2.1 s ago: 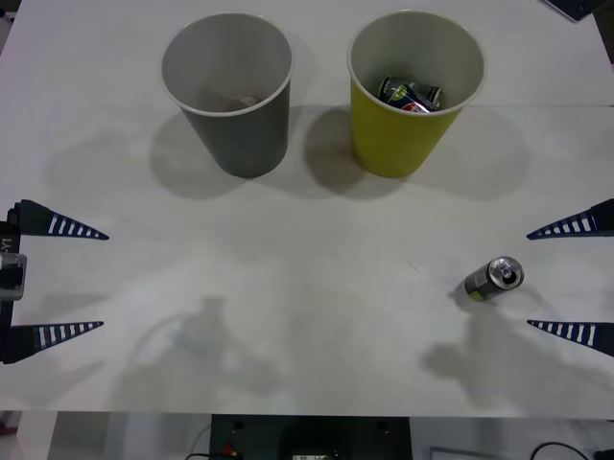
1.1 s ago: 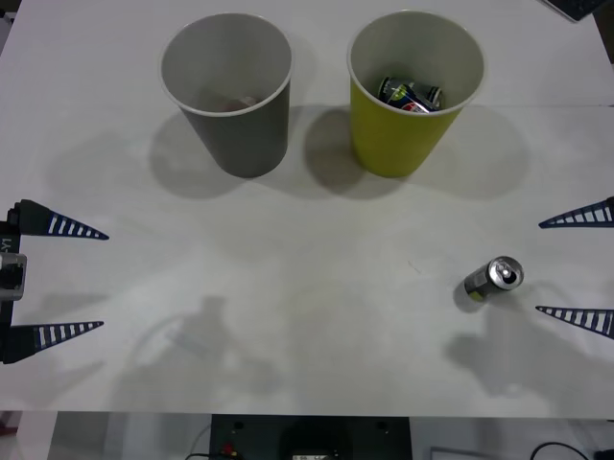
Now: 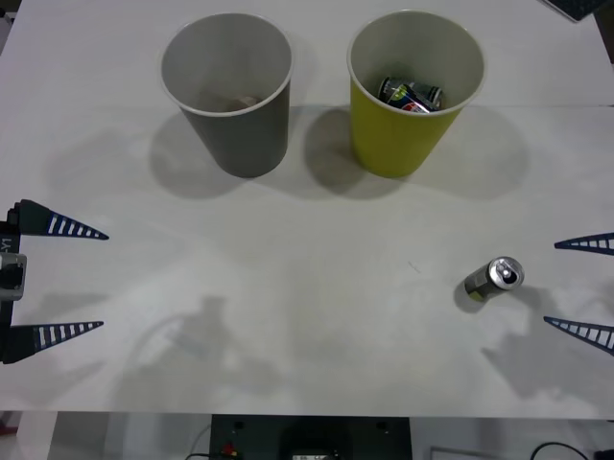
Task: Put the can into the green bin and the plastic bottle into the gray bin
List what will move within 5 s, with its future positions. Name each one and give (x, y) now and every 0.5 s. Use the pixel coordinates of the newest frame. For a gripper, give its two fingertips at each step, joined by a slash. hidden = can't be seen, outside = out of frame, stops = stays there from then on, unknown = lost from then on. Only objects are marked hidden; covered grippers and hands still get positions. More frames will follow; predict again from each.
black soda can: (493, 279) (493, 279) (493, 279) (493, 279) (493, 279) (493, 279) (494, 278) (496, 275) (499, 273) (505, 264) (511, 250)
robot's right gripper: (550, 316)/(559, 249) (532, 316)/(550, 257) (513, 314)/(535, 262) (503, 318)/(529, 264) (480, 315)/(509, 265) (459, 305)/(491, 259) (459, 297)/(484, 263) (468, 277)/(470, 273) (477, 270)/(480, 266) (485, 263)/(487, 259) (491, 250)/(494, 247)

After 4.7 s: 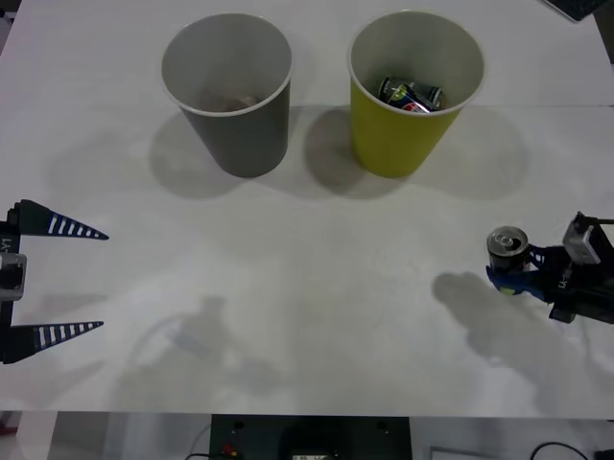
black soda can: (508, 260) (513, 241) (525, 220) (545, 193) (527, 133) (499, 95) (469, 60) (440, 25) (424, 66) (422, 73) (422, 73)
robot's right gripper: (489, 260)/(491, 256) (494, 242)/(496, 239) (502, 222)/(505, 219) (522, 199)/(524, 195) (505, 143)/(507, 140) (483, 85)/(485, 82) (445, 38)/(448, 35) (423, 32)/(432, 24) (409, 55)/(449, 12) (450, 49)/(486, 6) (501, 95)/(524, 38)

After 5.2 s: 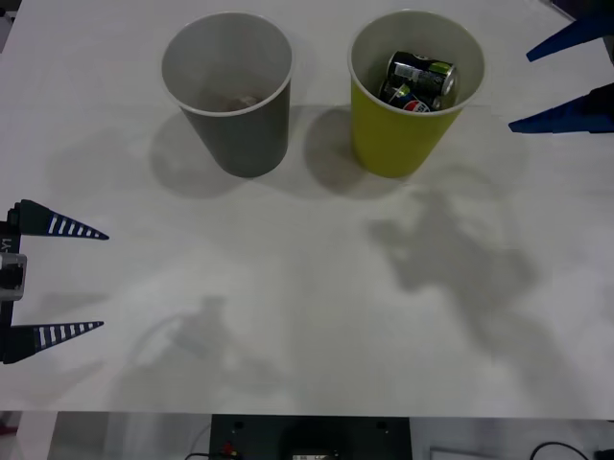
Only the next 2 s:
robot's right gripper: (519, 122)/(533, 58) (545, 212)/(543, 137) (559, 270)/(552, 191) (567, 307)/(560, 226) (566, 315)/(561, 235)

